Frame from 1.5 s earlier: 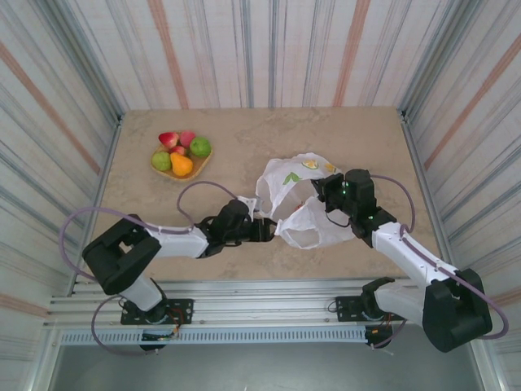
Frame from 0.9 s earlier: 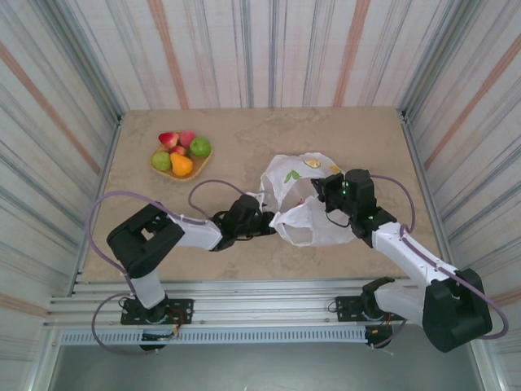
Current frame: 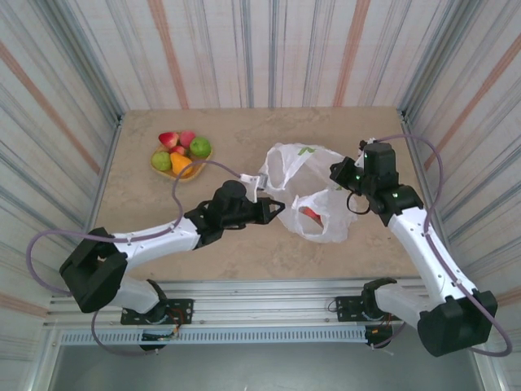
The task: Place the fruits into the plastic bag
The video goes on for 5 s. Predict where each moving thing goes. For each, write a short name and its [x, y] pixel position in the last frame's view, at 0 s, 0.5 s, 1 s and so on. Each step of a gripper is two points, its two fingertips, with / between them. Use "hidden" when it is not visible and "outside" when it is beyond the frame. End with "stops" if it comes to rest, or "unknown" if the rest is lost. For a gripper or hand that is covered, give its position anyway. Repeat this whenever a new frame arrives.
white plastic bag: [309, 191] [307, 193] [304, 195] [303, 197] stops
robot's left gripper: [284, 206]/[284, 206] [270, 210]/[278, 210] [231, 204]/[247, 210] [170, 168]/[191, 160] [160, 150]/[179, 141] [165, 160]/[183, 152] [169, 165]/[189, 157] [170, 167]/[190, 159] [173, 172]/[192, 163] [175, 173]/[194, 165] [177, 173]/[194, 166]
robot's right gripper: [332, 168]/[332, 168] [324, 171]/[324, 171] [319, 173]/[319, 173] [319, 175]/[319, 175] [315, 174]/[315, 174] [314, 176]/[314, 176] [314, 177]/[314, 177] [314, 177]/[314, 177] [313, 177]/[313, 177] stops

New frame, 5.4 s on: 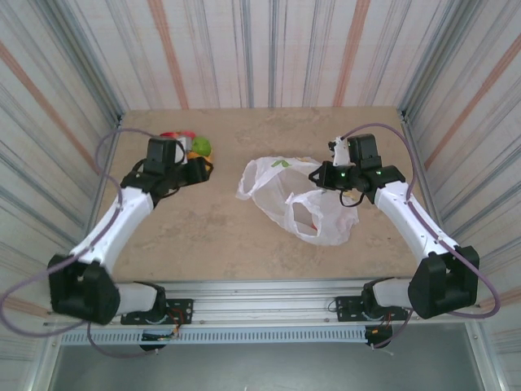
orange pear: [199, 163] [274, 181] [285, 191] hidden hidden [302, 212] stops
robot's left gripper: [194, 172]/[212, 168] [275, 185]/[290, 194] [278, 194]/[293, 204] [285, 195]/[301, 203] [286, 193]/[304, 201] [282, 187]/[301, 195] [269, 161]/[284, 166] [169, 151]/[189, 140] [145, 163]/[169, 150] [152, 164]/[172, 154] [155, 166]/[172, 158]

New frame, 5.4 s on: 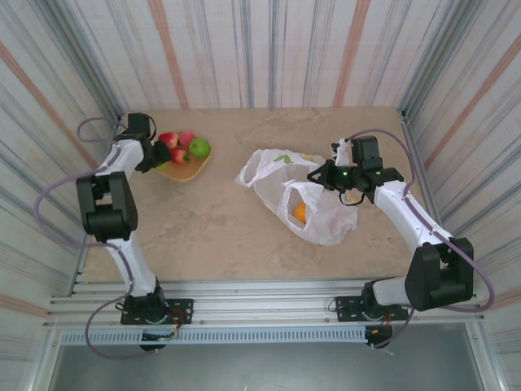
yellow-green pear: [160, 160] [215, 167] [270, 174] hidden hidden hidden [306, 188] hidden hidden hidden hidden
robot's left gripper: [152, 165]/[167, 157] [195, 165]/[209, 159] [270, 179]/[284, 183] [283, 187]/[297, 194] [286, 190]/[302, 193] [287, 188]/[306, 191] [285, 180]/[305, 184] [270, 166]/[288, 170] [224, 148]/[243, 147] [186, 153]/[208, 147] [183, 147]/[205, 141]

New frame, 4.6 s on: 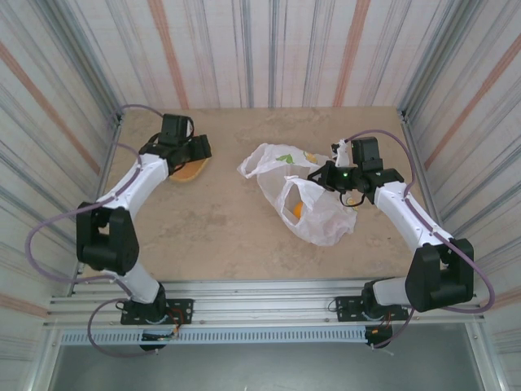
green apple: hidden [199, 147] [199, 147] [199, 147] [199, 146] [212, 141] [261, 166] [293, 192] [297, 191] [289, 195] [290, 200]
robot's left gripper: [185, 152]/[207, 146] [185, 145]/[206, 140] [188, 149]/[209, 144] [190, 152]/[210, 148] [192, 151]/[209, 148] [190, 139]/[208, 135] [259, 168]/[273, 173] [289, 191]/[302, 201] [287, 188]/[302, 198] [275, 190]/[292, 198] [277, 193]/[294, 199]

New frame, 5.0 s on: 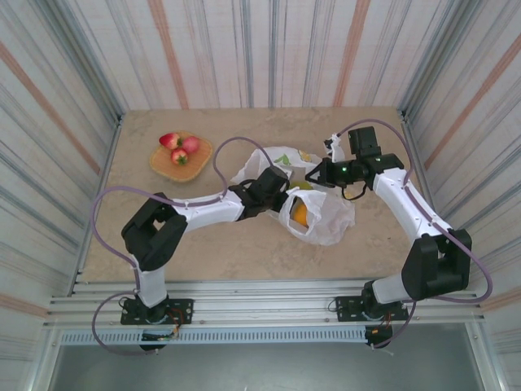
robot's left gripper: [277, 193]/[294, 199] [276, 189]/[297, 196] [276, 182]/[296, 190] [269, 169]/[286, 176] [278, 173]/[291, 181] [278, 171]/[288, 179] [206, 141]/[223, 138] [170, 155]/[188, 144] [164, 157]/[187, 148] [167, 160]/[189, 153] [171, 162]/[189, 156]

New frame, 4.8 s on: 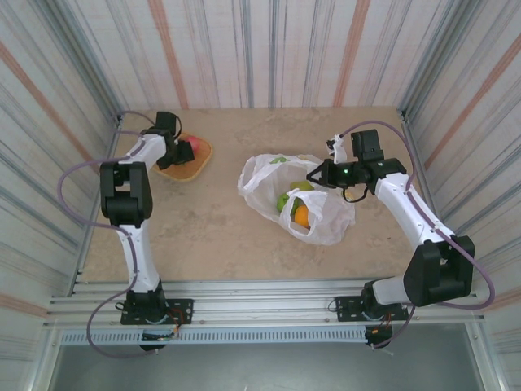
red strawberry: [179, 156] [179, 156] [179, 158] [194, 148] [259, 166] [287, 184] [292, 188] [295, 184] [298, 181] [297, 181] [293, 182]
robot's left gripper: [170, 164]/[190, 158] [172, 161]/[189, 155] [173, 162]/[188, 157] [176, 160]/[189, 152] [253, 167]/[267, 171] [279, 182]/[291, 190] [282, 193]/[295, 201] [287, 186]/[302, 190] [289, 186]/[305, 188] [288, 184]/[308, 187] [286, 180]/[306, 185]

